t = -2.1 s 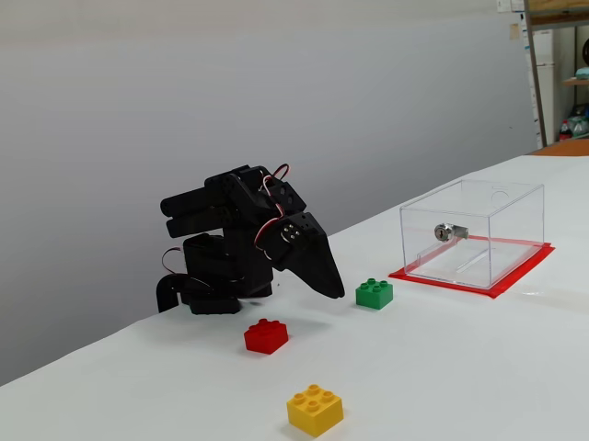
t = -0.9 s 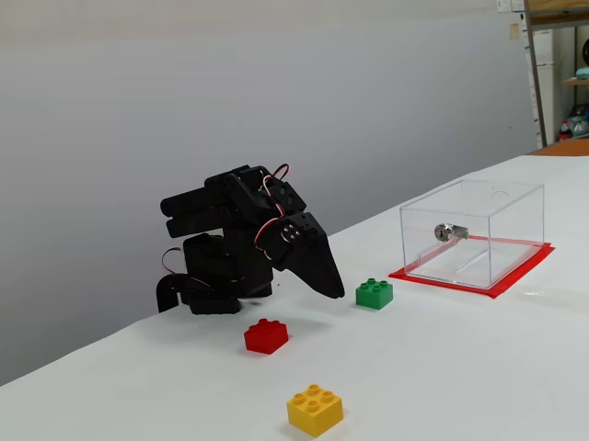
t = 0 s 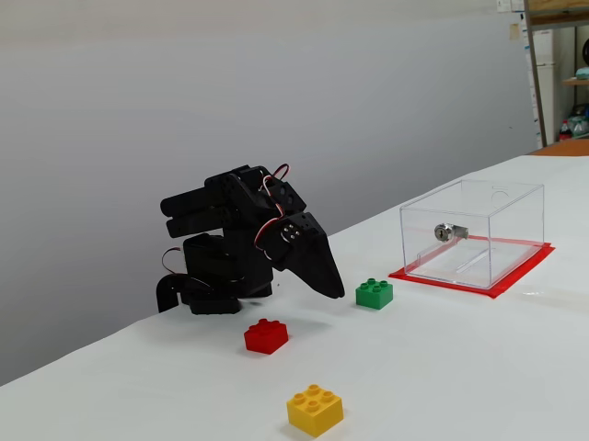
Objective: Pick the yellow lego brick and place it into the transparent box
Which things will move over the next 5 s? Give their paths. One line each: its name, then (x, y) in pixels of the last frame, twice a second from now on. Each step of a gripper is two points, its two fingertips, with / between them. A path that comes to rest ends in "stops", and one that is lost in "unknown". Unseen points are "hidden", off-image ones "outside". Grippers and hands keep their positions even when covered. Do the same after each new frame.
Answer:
gripper: (334, 306)/(333, 307) (334, 306)/(333, 307) (333, 307)/(333, 307) (334, 304)/(334, 304) (332, 267)/(332, 267) (335, 226)/(335, 227) (301, 213)/(300, 213) (262, 259)/(261, 259) (263, 304)/(236, 309) (296, 313)/(257, 321) (303, 312)/(274, 316)

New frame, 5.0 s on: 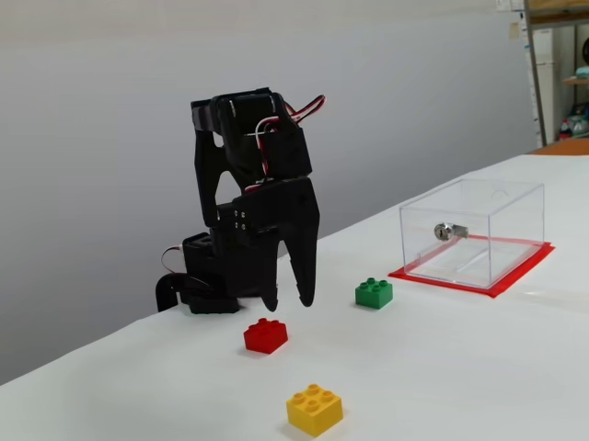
yellow lego brick: (315, 410) (315, 410) (315, 410) (315, 410) (315, 410) (315, 410) (315, 410) (323, 382) (338, 337) (355, 258) (376, 149)
gripper: (303, 312)/(274, 316) (319, 314)/(286, 321) (308, 367)/(274, 369) (311, 397)/(277, 396) (313, 421)/(279, 417) (323, 436)/(288, 431) outside/(289, 437) outside/(303, 439) (342, 421)/(319, 419) (365, 269)/(341, 279) (387, 144)/(365, 161)

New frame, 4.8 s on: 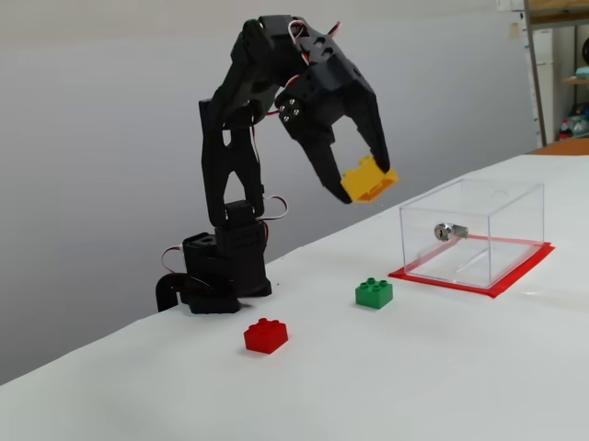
yellow lego brick: (369, 180) (387, 102) (424, 71) (442, 99) (460, 128) (473, 146) (475, 147) (493, 229) (499, 250) stops
gripper: (382, 187)/(360, 202) (405, 99)/(386, 117) (447, 61)/(435, 78) (472, 76)/(467, 88) (484, 111)/(483, 121) (489, 140)/(489, 149) (489, 140)/(489, 149) (489, 140)/(489, 157) (489, 142)/(489, 159) (495, 140)/(495, 146) (480, 118)/(479, 122)

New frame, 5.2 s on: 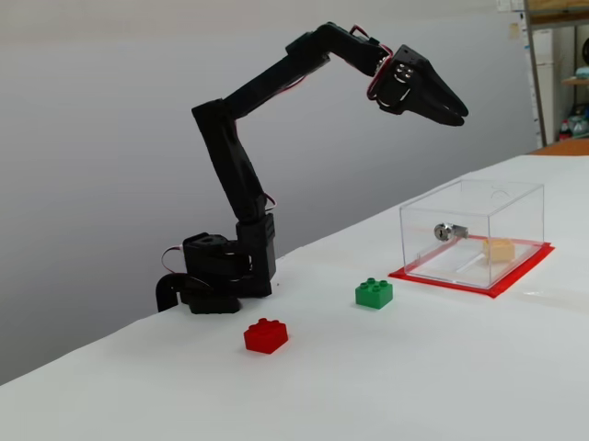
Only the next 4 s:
gripper: (466, 117)/(465, 121) (422, 121)/(422, 121) (383, 156)/(383, 156) (355, 205)/(355, 205) (341, 246)/(340, 246) (337, 269)/(337, 269) (331, 295)/(331, 295) (329, 308)/(328, 308) (329, 308)/(328, 308)

